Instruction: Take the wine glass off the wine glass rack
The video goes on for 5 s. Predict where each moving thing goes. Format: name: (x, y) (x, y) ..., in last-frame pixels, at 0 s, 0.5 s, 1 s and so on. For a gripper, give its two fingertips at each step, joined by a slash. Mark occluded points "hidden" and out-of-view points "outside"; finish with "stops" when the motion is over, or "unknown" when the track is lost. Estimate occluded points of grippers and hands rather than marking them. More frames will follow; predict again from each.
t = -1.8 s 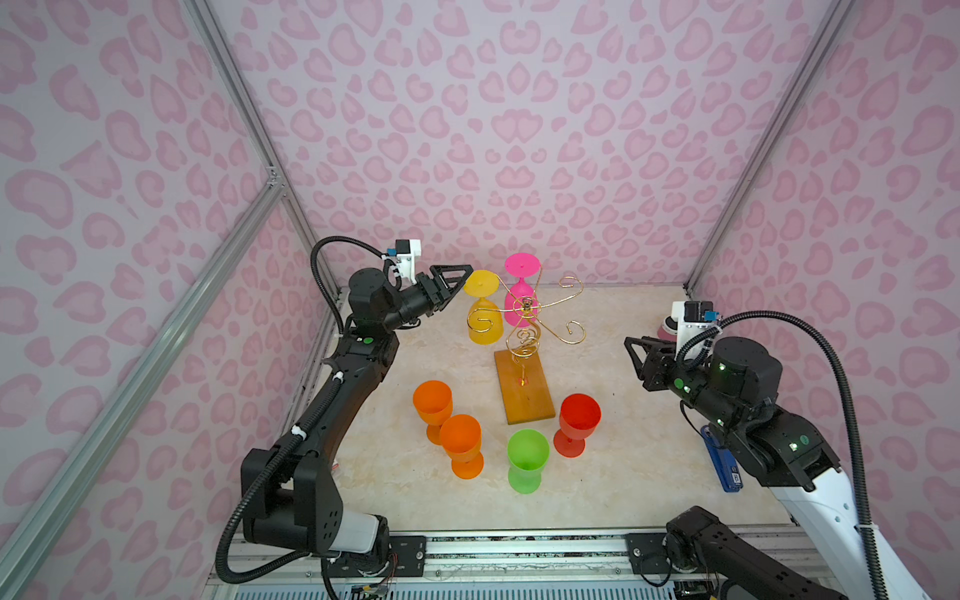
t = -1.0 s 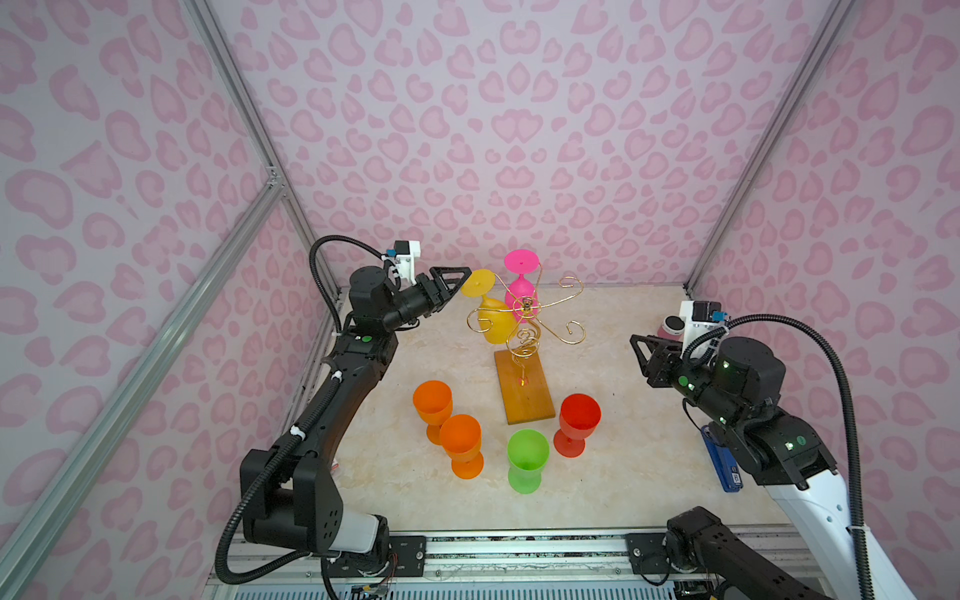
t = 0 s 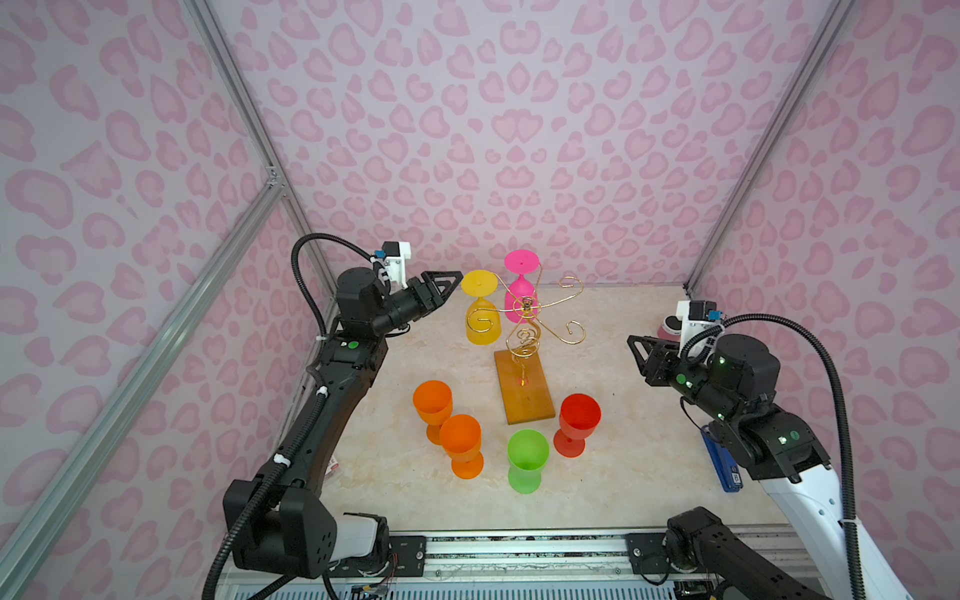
yellow wine glass: (482, 309) (482, 309) (480, 307) (478, 301) (475, 291) (478, 285) (487, 280) (494, 286) (486, 296) (462, 292) (437, 267)
robot's left gripper: (452, 284)/(462, 275) (461, 286)/(470, 279) (469, 285)/(474, 280) (471, 284)/(473, 282) (463, 278)/(464, 277) (465, 269)/(465, 268) (477, 265)/(477, 265) (482, 273)/(482, 272) (477, 286)/(477, 285) (446, 286)/(447, 285) (418, 266)/(419, 266)

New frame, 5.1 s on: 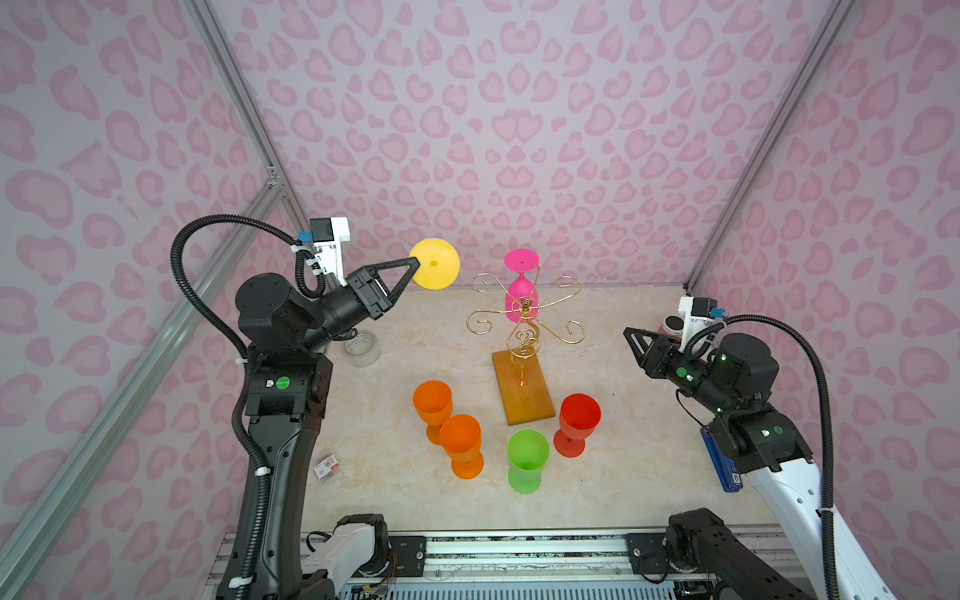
yellow wine glass: (434, 264) (495, 262) (553, 267) (570, 269) (574, 267) (577, 273) (594, 267) (647, 242) (651, 301) (619, 348) (600, 374)
robot's left gripper: (418, 262)/(419, 262) (471, 256)/(471, 256) (524, 261)/(524, 261) (531, 260)/(530, 260) (533, 254)/(532, 253) (532, 246)/(525, 242) (545, 263)/(523, 250) (544, 274)/(524, 267) (519, 271)/(517, 280) (481, 270)/(496, 280) (472, 272)/(490, 279)
robot's right gripper: (626, 330)/(635, 332) (616, 299)/(622, 300) (608, 285)/(610, 285) (607, 282)/(606, 281) (607, 283)/(603, 281) (610, 290)/(609, 289) (616, 282)/(616, 281) (660, 258)/(661, 257) (650, 304)/(651, 304) (620, 343)/(620, 343) (593, 374)/(594, 374)

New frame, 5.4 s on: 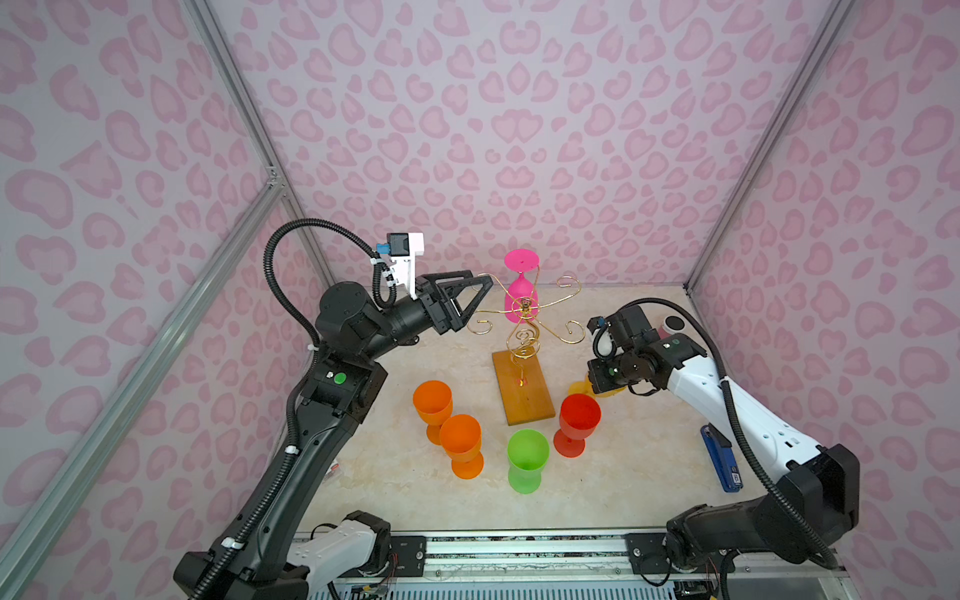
robot's left gripper: (471, 273)/(490, 280) (471, 274)/(489, 280) (470, 276)/(489, 283) (468, 276)/(487, 283) (459, 250)/(479, 248) (479, 225)/(495, 218) (486, 235)/(501, 226) (454, 256)/(476, 253) (435, 300)/(460, 300) stops
robot's right gripper: (590, 378)/(591, 378) (589, 379)/(592, 378) (583, 376)/(594, 373) (584, 372)/(598, 369) (614, 348)/(628, 348) (635, 337)/(651, 339) (629, 309)/(642, 311) (563, 243)/(573, 246) (533, 253)/(544, 255) (528, 254)/(539, 257) (523, 255)/(532, 257)

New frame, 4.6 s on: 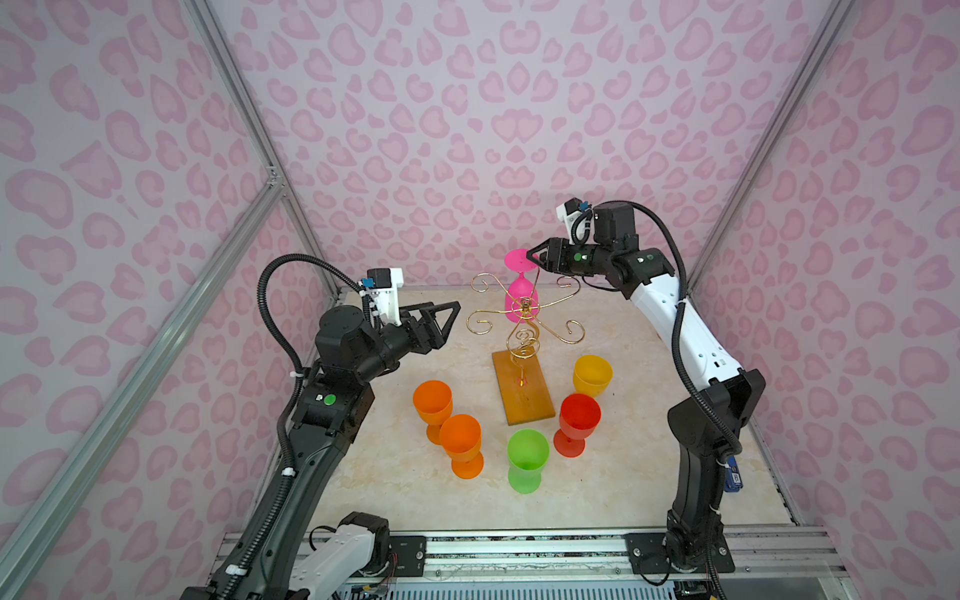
pink wine glass: (521, 288) (518, 288) (523, 287) (526, 280) (521, 271) (523, 266) (531, 266) (534, 273) (533, 274) (526, 280) (517, 277)

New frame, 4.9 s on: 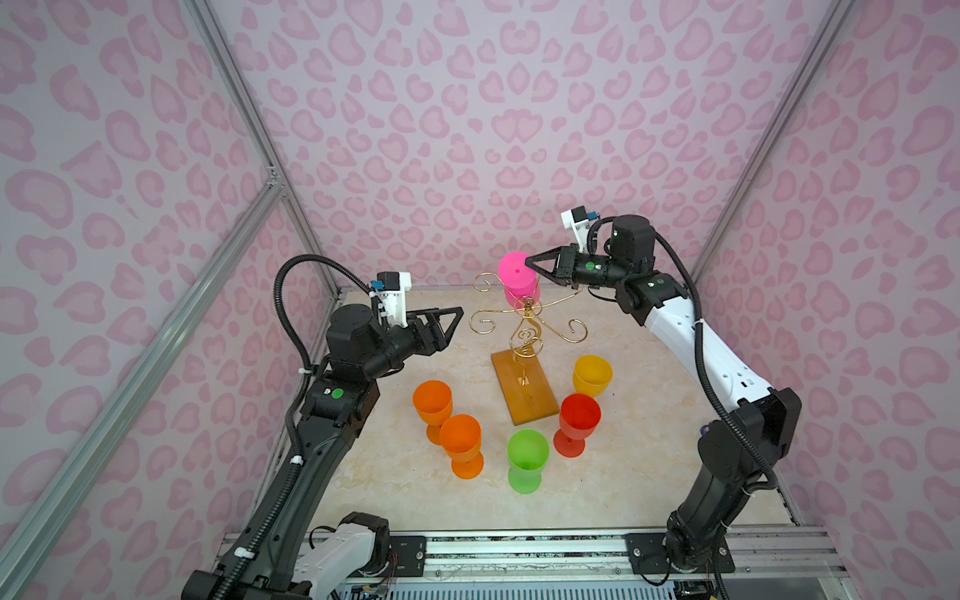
pink wine glass: (519, 279) (511, 270) (515, 253) (524, 229) (522, 228) (516, 239) stops
robot's left gripper: (440, 311)/(461, 310) (439, 312)/(461, 312) (438, 313)/(460, 313) (436, 307)/(461, 308) (454, 268)/(474, 272) (469, 251)/(482, 256) (474, 250)/(481, 255) (479, 254)/(483, 257) stops
robot's right gripper: (526, 261)/(527, 262) (518, 254)/(519, 254) (522, 235)/(522, 235) (545, 212)/(545, 212) (570, 209)/(569, 209) (566, 228)/(566, 229) (563, 232)/(562, 232) (564, 224)/(564, 224) (570, 220)/(569, 220) (574, 219)/(568, 222) (618, 201)/(598, 207)

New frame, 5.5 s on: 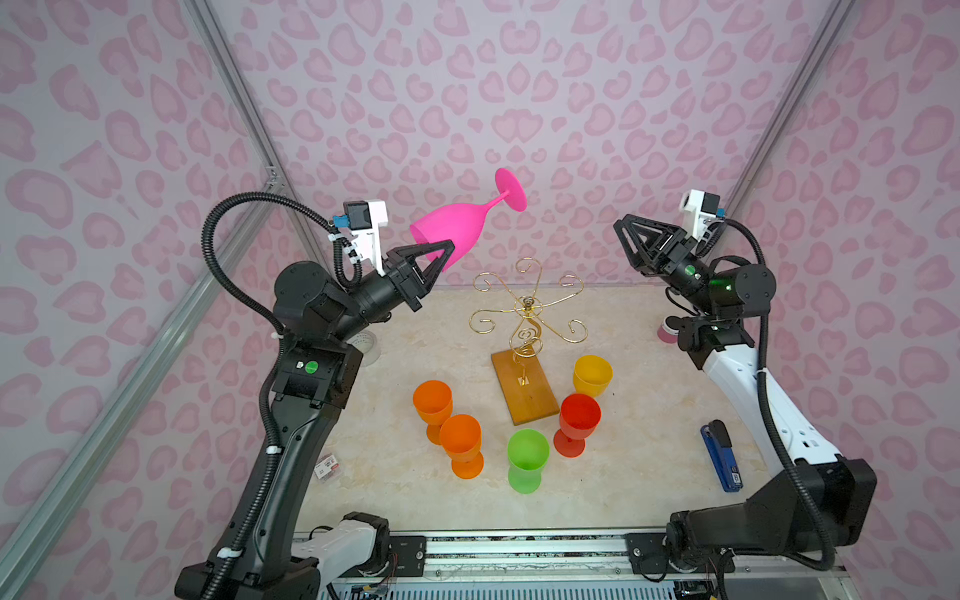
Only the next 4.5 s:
pink wine glass: (462, 223) (427, 266) (414, 311) (429, 351) (434, 366) (435, 368) (436, 370) stops
robot's left gripper: (451, 244)/(452, 244) (417, 269)/(419, 269) (422, 317)/(424, 317) (442, 351)/(444, 351) (444, 363)/(446, 363) (447, 361)/(449, 361) (447, 361)/(451, 361) (447, 359)/(457, 359) (441, 355)/(459, 354) (397, 340)/(430, 337)
robot's right gripper: (625, 218)/(616, 223) (616, 266)/(626, 271) (620, 285)/(632, 290) (618, 292)/(631, 297) (619, 296)/(631, 301) (620, 299)/(632, 305) (623, 298)/(635, 304) stops

